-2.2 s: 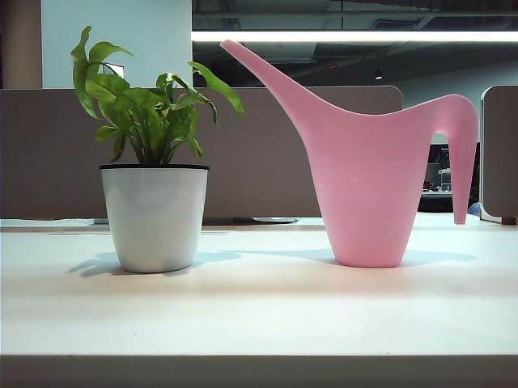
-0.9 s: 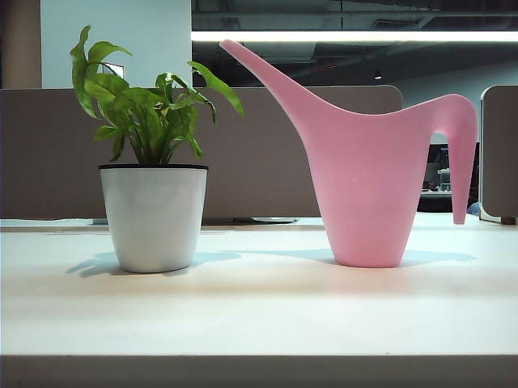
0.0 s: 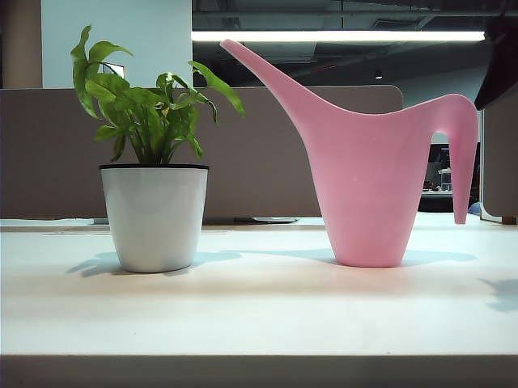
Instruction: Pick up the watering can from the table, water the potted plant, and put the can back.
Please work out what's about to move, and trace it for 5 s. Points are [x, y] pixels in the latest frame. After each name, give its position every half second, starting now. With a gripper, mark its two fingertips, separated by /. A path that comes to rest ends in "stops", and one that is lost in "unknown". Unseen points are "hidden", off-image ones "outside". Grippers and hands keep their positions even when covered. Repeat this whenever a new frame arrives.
robot's right gripper: [488, 101]/outside [461, 121]/[514, 121] [450, 149]/[502, 148] [455, 156]/[505, 155] [458, 155]/[481, 153] [457, 150]/[477, 149] [459, 140]/[477, 139] [461, 137]/[479, 136] [460, 146]/[477, 145] [457, 156]/[475, 157] [451, 159]/[482, 159]

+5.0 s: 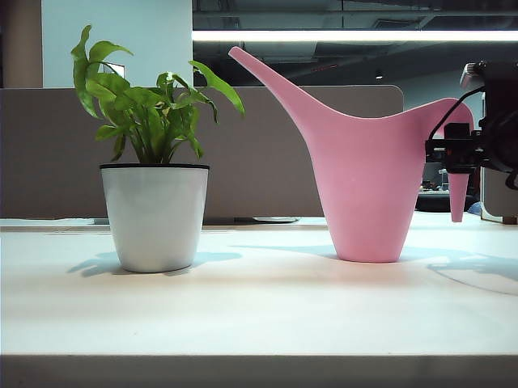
pink watering can: [367, 166] [368, 166] [370, 165] [367, 133] [365, 115] [368, 123] [371, 121] [356, 111] [357, 104] [356, 100] [355, 93]
robot's right gripper: [451, 159]/[482, 159] [445, 152]/[474, 152] [449, 151]/[468, 151] [450, 111]/[469, 112] [438, 83]/[456, 80] [433, 84]/[449, 77] [431, 64]/[447, 54] [408, 51]/[422, 39] [411, 44]/[425, 31] [408, 30]/[421, 15] [406, 24]/[419, 9]

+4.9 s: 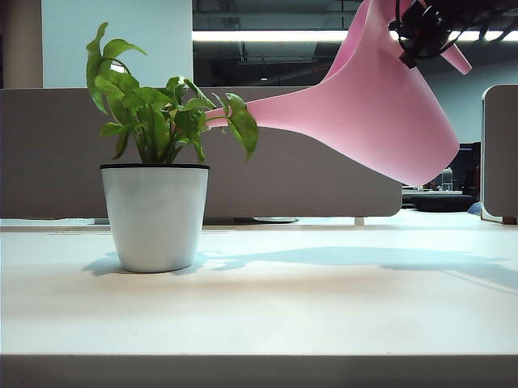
pink watering can: [355, 93] [355, 89] [356, 81] [359, 68] [351, 62] [356, 71] [377, 48] [385, 66] [391, 120] [381, 152] [376, 160]
robot's right gripper: [406, 24]/[419, 9] [406, 17]/[418, 1] [407, 3]/outside outside outside [408, 4]/outside [459, 12]/[479, 7] [452, 62]/[471, 63] [474, 115]/[493, 117] [454, 148]/[472, 149] [444, 147]/[466, 148]

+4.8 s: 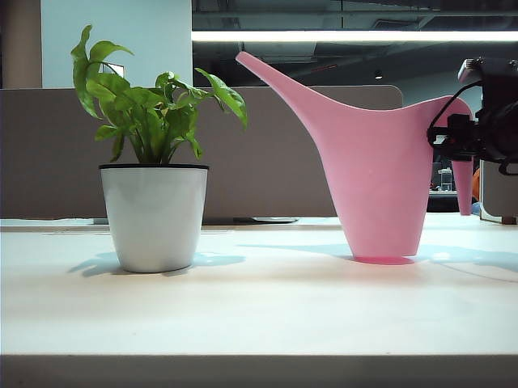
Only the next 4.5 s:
robot's right gripper: [447, 148]/[466, 149] [444, 150]/[472, 150] [454, 139]/[487, 138] [501, 39]/[514, 41] outside outside outside outside outside outside

